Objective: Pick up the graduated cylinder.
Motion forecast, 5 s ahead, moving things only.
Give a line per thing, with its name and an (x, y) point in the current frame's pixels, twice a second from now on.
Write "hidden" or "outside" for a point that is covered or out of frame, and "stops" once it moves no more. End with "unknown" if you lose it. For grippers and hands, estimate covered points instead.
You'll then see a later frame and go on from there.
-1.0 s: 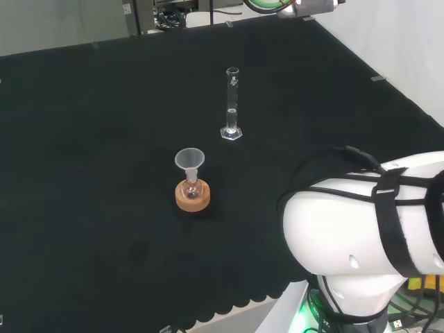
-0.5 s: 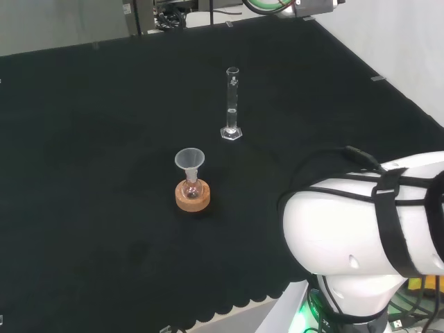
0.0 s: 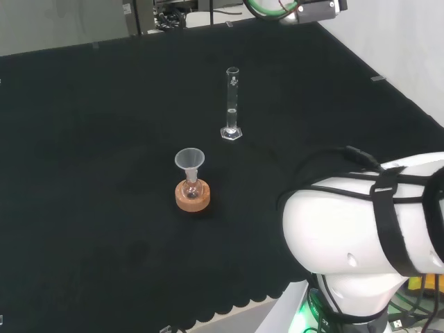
robot's hand: outside outside outside (255, 26) (247, 41) (271, 4) (276, 7) (247, 74) (242, 90) (235, 94) (227, 98)

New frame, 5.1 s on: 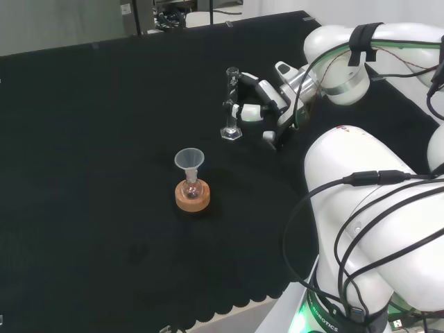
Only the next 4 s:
clear glass graduated cylinder: (232, 104) (232, 104) (232, 104) (232, 104) (232, 104) (232, 102) (233, 101) (234, 101) (239, 91)

